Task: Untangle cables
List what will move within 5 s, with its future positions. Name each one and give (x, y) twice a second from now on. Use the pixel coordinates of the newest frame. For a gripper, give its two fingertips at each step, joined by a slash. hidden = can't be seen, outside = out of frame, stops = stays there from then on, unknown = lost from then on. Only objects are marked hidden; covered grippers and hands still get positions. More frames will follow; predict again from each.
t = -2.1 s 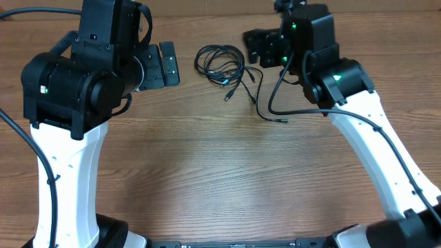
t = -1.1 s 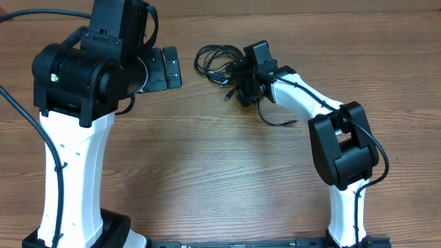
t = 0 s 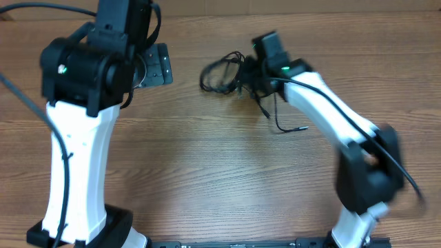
black cable with black plugs: (243, 85) (264, 108) (279, 124) (277, 121) (275, 119) (274, 111) (274, 86) (274, 62) (238, 60) (196, 61) (154, 62)
black cable with silver plugs: (223, 73) (245, 102) (261, 122) (261, 119) (262, 116) (264, 111) (273, 99) (283, 88) (245, 85) (201, 83) (156, 81)
thin black USB cable: (231, 79) (244, 106) (254, 125) (255, 125) (256, 125) (260, 124) (273, 119) (286, 114) (248, 106) (201, 97) (154, 87)
robot's left gripper: (119, 70)/(160, 65) (180, 72)/(211, 76) (158, 62)/(194, 66) (130, 71)/(175, 73) (134, 72)/(179, 74) (139, 68)/(182, 72) (159, 76)/(195, 81) (187, 64)/(223, 54) (221, 43)/(255, 31) (124, 75)/(161, 67) (133, 51)/(134, 50)
robot's right gripper: (242, 74)/(242, 74) (260, 67)/(280, 64) (250, 84)/(286, 84) (230, 97)/(261, 93) (263, 92)/(267, 91) (271, 38)/(271, 38) outside outside (275, 16)/(275, 16) (302, 25)/(302, 25) (267, 43)/(267, 43)

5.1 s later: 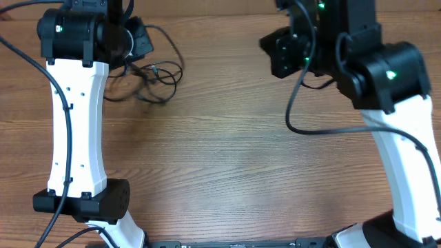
black cable with black plugs: (148, 62) (181, 53) (190, 41) (186, 31) (190, 30) (172, 59) (148, 92) (163, 69) (179, 47) (180, 40) (171, 44)
black cable with silver plugs: (150, 81) (177, 75) (191, 67) (199, 60) (202, 59) (194, 82) (185, 114) stops
thin black USB cable: (148, 86) (174, 81) (186, 76) (195, 72) (203, 74) (201, 112) (195, 161) (193, 159) (192, 157) stops
robot's left gripper: (141, 48)/(142, 48) (177, 28)/(177, 27) (180, 12)/(181, 12) outside outside (87, 39)/(88, 38) (126, 10)/(127, 9) outside outside outside outside
robot's right gripper: (258, 44)/(258, 44) (228, 50)/(228, 50) (218, 51)/(218, 51) (215, 27)/(215, 27) outside (292, 4)/(292, 4) (254, 31)/(261, 28) (212, 72)/(222, 60) (189, 45)/(202, 21) (184, 48)/(197, 22) (158, 52)/(172, 18)

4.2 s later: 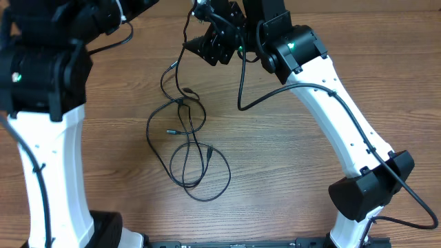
black cable with black plugs: (185, 38) (176, 42) (168, 45) (165, 47) (183, 39) (163, 13) hidden hidden hidden (413, 43) (413, 42)
black cable with silver plugs: (183, 114) (183, 114) (183, 114) (183, 113) (182, 112) (214, 94) (222, 90) stops
thin black USB cable: (191, 156) (191, 156) (191, 156) (191, 155) (191, 155) (218, 132) (225, 126) stops
robot's left gripper: outside outside outside outside (55, 26)/(106, 5) (73, 51)/(122, 34) (87, 71)/(135, 56) (88, 81)/(136, 66) (90, 81)/(137, 66) (93, 81)/(140, 67) (96, 85)/(143, 71)
robot's right gripper: (186, 45)/(200, 20) (183, 38)/(190, 25) (149, 57)/(161, 24) (152, 37)/(152, 37) (175, 0)/(175, 0) outside outside outside outside (438, 57)/(438, 57) outside

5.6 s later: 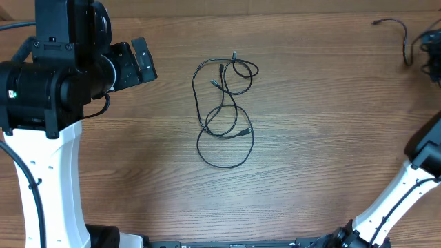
black cable with black plugs: (412, 40) (404, 43) (406, 50) (408, 56) (408, 56) (417, 31) (417, 33) (419, 45) (420, 47) (420, 47) (409, 35)
robot's left gripper: (106, 73)/(151, 59) (107, 74)/(151, 61) (107, 79)/(151, 66) (106, 85)/(151, 73) (106, 86)/(151, 74) (106, 84)/(151, 72) (106, 82)/(151, 70) (106, 85)/(151, 74) (107, 83)/(152, 72) (107, 85)/(152, 74) (107, 88)/(152, 77)
robot's right gripper: (425, 32)/(433, 59) (397, 28)/(403, 54) (326, 19)/(343, 39) (332, 22)/(332, 22) (341, 38)/(341, 38) (409, 54)/(409, 54) (416, 60)/(416, 60) (424, 61)/(424, 61) outside outside (437, 78)/(437, 78)

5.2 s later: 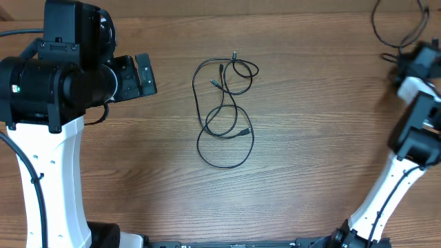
black cable with silver plugs: (222, 90) (222, 90) (222, 90) (222, 90) (222, 90) (236, 86) (268, 79) (312, 74) (393, 94) (400, 101) (406, 109)
thin black USB cable: (225, 126) (225, 126) (225, 126) (225, 126) (225, 126) (228, 123) (234, 116) (239, 117) (263, 123) stops
robot's left gripper: (107, 88)/(152, 77) (107, 88)/(152, 76) (117, 77)/(158, 64) (143, 63)/(180, 53) (146, 68)/(182, 60) (139, 74)/(176, 67) (137, 79)/(173, 73) (140, 89)/(175, 84) (139, 91)/(175, 86) (139, 92)/(175, 88) (138, 94)/(174, 91)
robot's right gripper: (411, 60)/(411, 60) (394, 59)/(394, 59) outside (230, 36)/(257, 36) (219, 70)/(240, 70) (236, 64)/(236, 64) outside outside outside outside outside

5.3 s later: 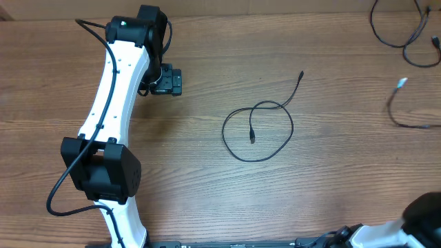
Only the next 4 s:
black cable with silver plugs: (410, 114) hidden (414, 121) (416, 122) (413, 124) (412, 122) (412, 121) (414, 122) (426, 124)
robot's left gripper: (138, 96)/(173, 95) (145, 98)/(180, 96) (150, 96)/(182, 94) (150, 96)/(182, 94) (153, 97)/(186, 94) (156, 96)/(188, 93) stops
robot's right gripper: outside outside outside outside (417, 94)/(424, 124) (423, 57)/(439, 88) (370, 109)/(370, 109) (371, 131)/(371, 131) (408, 122)/(408, 122)

